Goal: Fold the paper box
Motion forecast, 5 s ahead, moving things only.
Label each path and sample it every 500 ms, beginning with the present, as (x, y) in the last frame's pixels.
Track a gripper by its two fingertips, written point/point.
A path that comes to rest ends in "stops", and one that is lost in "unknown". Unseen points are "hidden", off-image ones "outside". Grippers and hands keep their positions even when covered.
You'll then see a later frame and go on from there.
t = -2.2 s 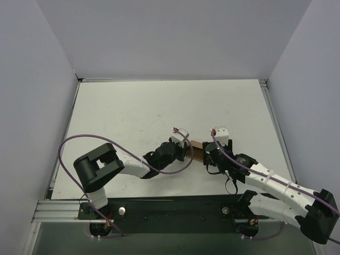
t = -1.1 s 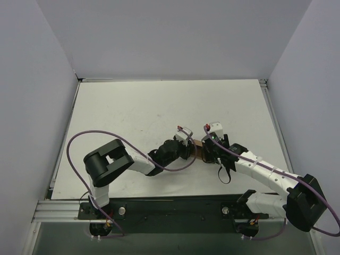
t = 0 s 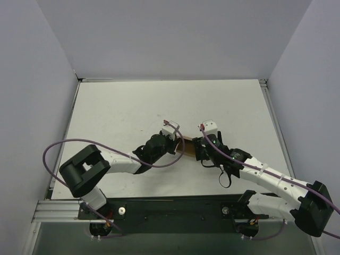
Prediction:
brown paper box: (188, 147) (173, 154) (170, 156) (170, 156) (172, 155) stops
robot's left gripper: (179, 139)/(179, 139) (159, 147)/(159, 147) (155, 149)/(155, 149) (156, 150)/(156, 150) (157, 152)/(157, 152) (159, 153)/(159, 153) (160, 153)/(160, 153) (160, 154)/(160, 154) (161, 154)/(161, 154) (158, 150)/(158, 150) (158, 150)/(158, 150)
robot's right gripper: (197, 150)/(211, 146) (188, 150)/(198, 146) (183, 151)/(192, 147) (184, 151)/(187, 149) (182, 149)/(184, 148) (183, 149)/(186, 149) (183, 148)/(185, 148) (183, 148)/(185, 148) (183, 149)/(185, 148) (179, 156)/(187, 154) (183, 158)/(195, 155)

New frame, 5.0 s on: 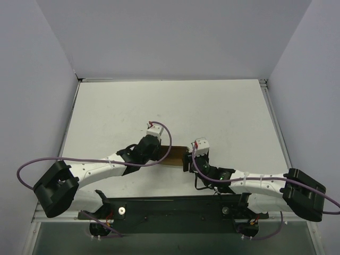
brown paper box: (173, 156) (173, 155) (173, 155) (173, 155) (175, 155) (176, 158) (179, 159) (182, 160) (182, 160) (177, 158) (176, 153)
robot's left gripper: (158, 150)/(158, 150) (159, 150)/(159, 150) (159, 150)/(159, 150) (159, 150)/(159, 150) (162, 154)/(162, 154) (160, 156)/(160, 156) (163, 160)/(163, 160) (165, 160)/(165, 160) (167, 160)/(167, 160) (159, 150)/(173, 155) (148, 150)/(160, 157)
robot's right gripper: (183, 158)/(195, 155) (184, 153)/(193, 149) (184, 151)/(191, 147) (185, 149)/(187, 148) (185, 148)/(187, 147) (185, 153)/(187, 152) (187, 153)/(189, 152) (188, 152)/(191, 152) (190, 152)/(192, 152) (188, 155)/(190, 155) (190, 151)/(192, 150)

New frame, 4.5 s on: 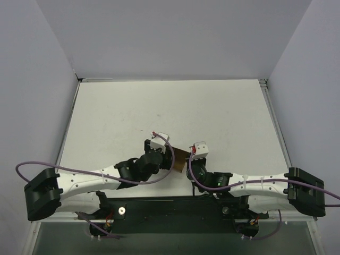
robot's left gripper: (159, 149)/(173, 155) (148, 152)/(160, 159) (155, 152)/(164, 159) (161, 148)/(165, 151) (164, 149)/(164, 149) (168, 150)/(168, 150) (169, 153)/(169, 153) stops

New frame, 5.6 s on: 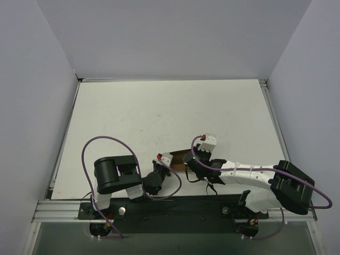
brown paper box: (181, 160) (181, 160) (181, 160) (181, 161) (180, 165) (180, 166) (181, 169) (179, 170) stops
robot's left gripper: (170, 155)/(170, 155) (170, 156)/(170, 156) (171, 156)/(171, 156) (170, 156)/(170, 156) (170, 156)/(170, 156) (171, 157)/(171, 157) (170, 159)/(170, 159) (162, 163)/(168, 167) (158, 159)/(169, 165) (145, 153)/(157, 160) (153, 150)/(164, 153)
robot's right gripper: (194, 153)/(196, 154) (194, 153)/(196, 153) (193, 152)/(195, 152) (193, 153)/(196, 154) (194, 162)/(197, 162) (191, 164)/(199, 164) (193, 168)/(207, 167) (196, 163)/(212, 162) (196, 158)/(214, 157) (183, 156)/(196, 154) (178, 161)/(190, 158)

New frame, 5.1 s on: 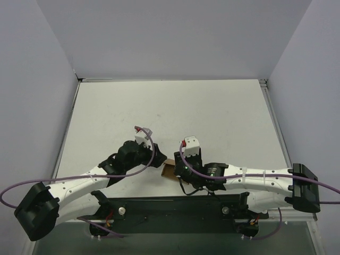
brown paper box: (176, 171) (177, 169) (177, 168) (179, 167) (180, 167) stops
robot's left gripper: (155, 153)/(166, 156) (157, 162)/(166, 165) (160, 165)/(167, 167) (163, 164)/(170, 167) (164, 164)/(172, 168) (164, 162)/(173, 166) (166, 163)/(171, 165) (169, 164)/(173, 166) (170, 164)/(174, 166) (169, 165)/(175, 166) (164, 160)/(173, 163)
robot's right gripper: (178, 161)/(189, 159) (179, 168)/(188, 165) (180, 171)/(188, 169) (180, 171)/(188, 169) (183, 167)/(196, 165) (189, 167)/(200, 170) (188, 165)/(197, 169) (189, 164)/(197, 167) stops

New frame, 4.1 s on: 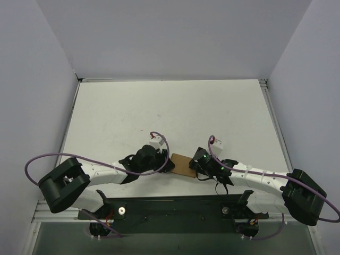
robot's left gripper: (170, 164)/(175, 165) (168, 164)/(175, 167) (164, 161)/(172, 164) (168, 164)/(172, 165) (169, 164)/(173, 165) (169, 164)/(173, 166) (169, 164)/(173, 166) (169, 165)/(173, 166) (171, 166)/(174, 167) (170, 166)/(174, 167) (167, 164)/(175, 167)
robot's right gripper: (190, 163)/(198, 167) (190, 163)/(198, 166) (190, 163)/(197, 166) (191, 163)/(198, 166) (196, 168)/(203, 171) (190, 171)/(197, 174) (189, 172)/(195, 175) (190, 172)/(194, 174) (195, 171)/(203, 174) (198, 173)/(203, 175) (195, 171)/(206, 173)

